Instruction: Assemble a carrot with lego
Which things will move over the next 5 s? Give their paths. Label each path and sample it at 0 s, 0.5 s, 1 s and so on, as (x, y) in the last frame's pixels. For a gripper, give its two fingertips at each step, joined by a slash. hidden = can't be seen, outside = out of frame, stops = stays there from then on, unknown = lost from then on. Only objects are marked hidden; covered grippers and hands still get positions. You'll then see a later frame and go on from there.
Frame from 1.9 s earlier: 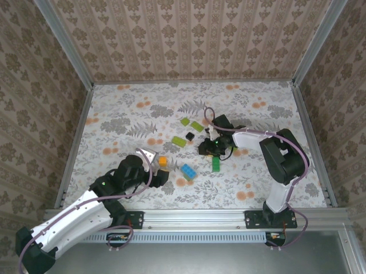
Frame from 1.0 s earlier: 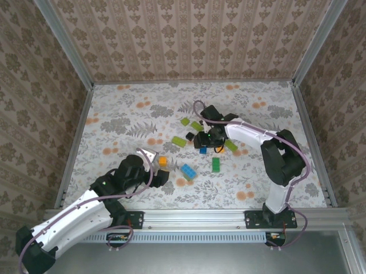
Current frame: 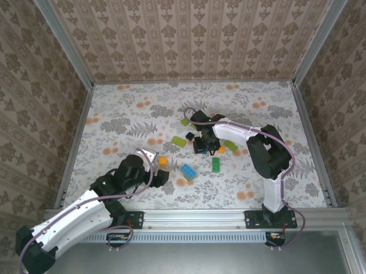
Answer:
robot's right gripper: (199, 152)/(209, 150) (199, 152)/(207, 151) (201, 152)/(207, 151) (197, 153)/(202, 150) (191, 165)/(195, 161) (188, 171)/(192, 167) (188, 172)/(192, 168) stops

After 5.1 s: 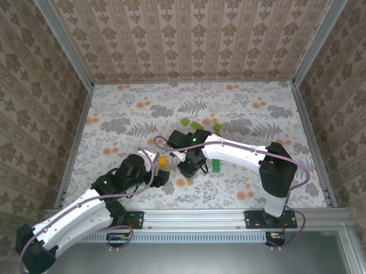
light blue and green brick stack: (188, 172) (190, 170) (191, 168) stops
robot's right gripper: (188, 174)/(192, 170) (189, 169)/(193, 165) (191, 165)/(196, 161) (189, 165)/(199, 157) (195, 153)/(207, 145) (224, 148)/(237, 143) (230, 150)/(243, 146) (228, 148)/(241, 144) (228, 148)/(237, 144) (229, 146)/(234, 144) (223, 141)/(229, 139)

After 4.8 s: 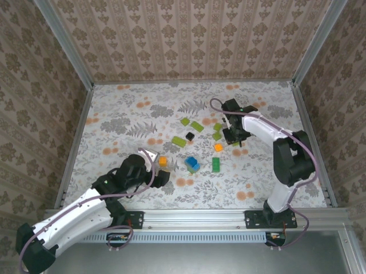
long lime green brick: (233, 140) hidden hidden (196, 159) (195, 160) stops
robot's right gripper: (231, 142)/(236, 140) (205, 151)/(210, 148) (196, 157)/(201, 154) (192, 161)/(197, 158) (191, 163)/(196, 159) stops

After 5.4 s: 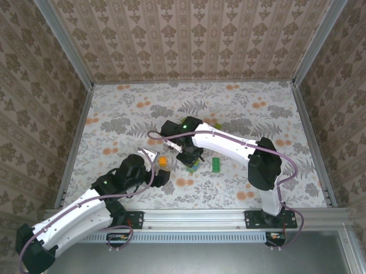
light blue and green brick stack: (192, 166) (195, 170) (195, 173) stops
long lime green brick: (192, 160) (196, 165) (195, 167) stops
robot's left gripper: (152, 163)/(168, 171) (152, 163)/(168, 171) (152, 163)/(168, 171) (153, 163)/(168, 172) (157, 164)/(173, 175) (168, 167)/(182, 181) (173, 163)/(185, 179) (179, 158)/(188, 175) (187, 158)/(192, 177) (193, 159)/(195, 178) (195, 163)/(196, 179)
robot's right gripper: (191, 163)/(195, 157) (196, 167)/(199, 161) (195, 172)/(198, 165) (193, 174)/(199, 160) (205, 148)/(218, 136) (213, 152)/(227, 143) (211, 149)/(225, 141) (211, 151)/(225, 143) (212, 149)/(226, 142) stops

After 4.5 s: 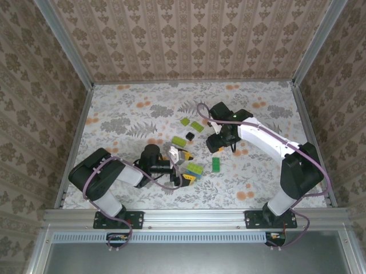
robot's left gripper: (193, 159)/(195, 178) (195, 163)/(196, 179) (195, 167)/(195, 178) (194, 167)/(194, 182) (195, 164)/(195, 179) (196, 165)/(196, 178) (196, 167)/(196, 175) stops
robot's right gripper: (213, 148)/(227, 141) (213, 148)/(227, 142) (214, 148)/(227, 142) (214, 150)/(227, 144) (216, 151)/(229, 146) (214, 149)/(226, 144) (213, 150)/(225, 145) (214, 150)/(225, 146) (214, 149)/(223, 146) (215, 148)/(221, 146) (214, 144)/(219, 143)

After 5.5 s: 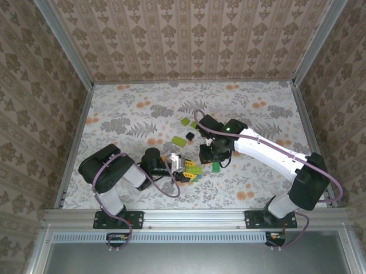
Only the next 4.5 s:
small orange brick: (208, 159) (205, 164) stops
robot's left gripper: (196, 169)/(196, 175) (197, 169)/(197, 175) (197, 168)/(197, 175) (197, 168)/(197, 175) (197, 168)/(197, 175) (197, 168)/(198, 175) (198, 168)/(198, 174) (198, 167)/(198, 174) (197, 167)/(198, 178) (195, 163)/(197, 183)
robot's right gripper: (205, 161)/(211, 160) (201, 167)/(207, 166) (200, 168)/(206, 167) (201, 169)/(207, 169) (201, 169)/(207, 169) (201, 169)/(207, 169) (201, 169)/(207, 168) (198, 169)/(211, 168) (196, 163)/(212, 163) (205, 167)/(221, 166)

